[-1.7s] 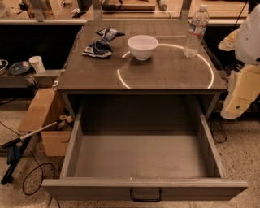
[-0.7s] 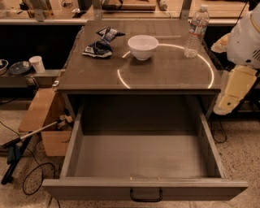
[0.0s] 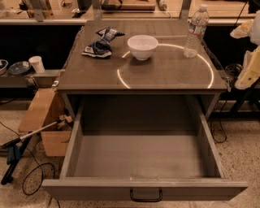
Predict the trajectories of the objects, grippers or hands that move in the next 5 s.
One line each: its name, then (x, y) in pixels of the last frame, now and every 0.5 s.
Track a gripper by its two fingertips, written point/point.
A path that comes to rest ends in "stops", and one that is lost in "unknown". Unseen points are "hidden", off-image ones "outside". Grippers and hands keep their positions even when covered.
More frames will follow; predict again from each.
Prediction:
yellow-fingered robot gripper: (232, 35)/(239, 87) (229, 33)/(234, 84) (225, 32)/(230, 82) (223, 28)/(224, 77) (221, 28)/(221, 76) (219, 32)/(220, 75) (218, 34)/(219, 73) (216, 33)/(217, 72) (216, 32)/(215, 71) (212, 27)/(209, 67) (212, 23)/(208, 64)

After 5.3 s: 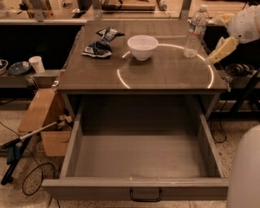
clear plastic water bottle: (196, 32) (195, 31) (193, 30) (183, 32) (172, 32) (180, 36) (185, 39) stops
yellow-fingered robot gripper: (213, 20)/(207, 62) (209, 18)/(203, 61) (205, 17)/(199, 60) (209, 12)/(201, 57) (210, 9)/(201, 56) (206, 8)/(200, 55) (204, 8)/(199, 54) (202, 11)/(195, 57) (199, 17)/(191, 61) (197, 19)/(190, 62) (193, 25)/(187, 65)

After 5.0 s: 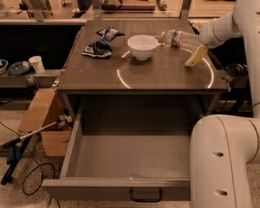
yellow-fingered robot gripper: (193, 25)/(187, 65) (193, 25)/(187, 65) (195, 18)/(187, 60) (197, 15)/(187, 58) (197, 15)/(187, 57) (192, 17)/(184, 58) (188, 20)/(183, 59) (186, 24)/(182, 59) (184, 29)/(182, 58) (182, 35)/(181, 55) (180, 44)/(180, 47)

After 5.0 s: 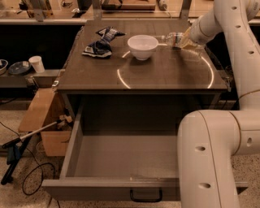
yellow-fingered robot gripper: (180, 44)/(180, 47) (180, 44)/(180, 47) (181, 42)/(181, 44) (182, 39)/(183, 41) (183, 38)/(183, 40) (183, 37)/(183, 39) (183, 36)/(184, 39) (185, 30)/(183, 44) (186, 23)/(182, 50) (194, 12)/(185, 56) (192, 13)/(183, 57)

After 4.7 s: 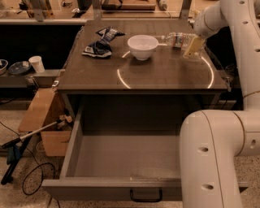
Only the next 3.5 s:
clear plastic water bottle: (185, 41) (185, 41) (185, 41) (185, 41) (185, 38) (184, 34) (183, 29) (182, 27)
yellow-fingered robot gripper: (194, 12)/(185, 56) (191, 13)/(182, 57) (193, 8)/(182, 52) (197, 1)/(183, 47) (192, 8)/(183, 41) (186, 19)/(184, 32) (184, 26)/(184, 28) (194, 7)/(184, 42)

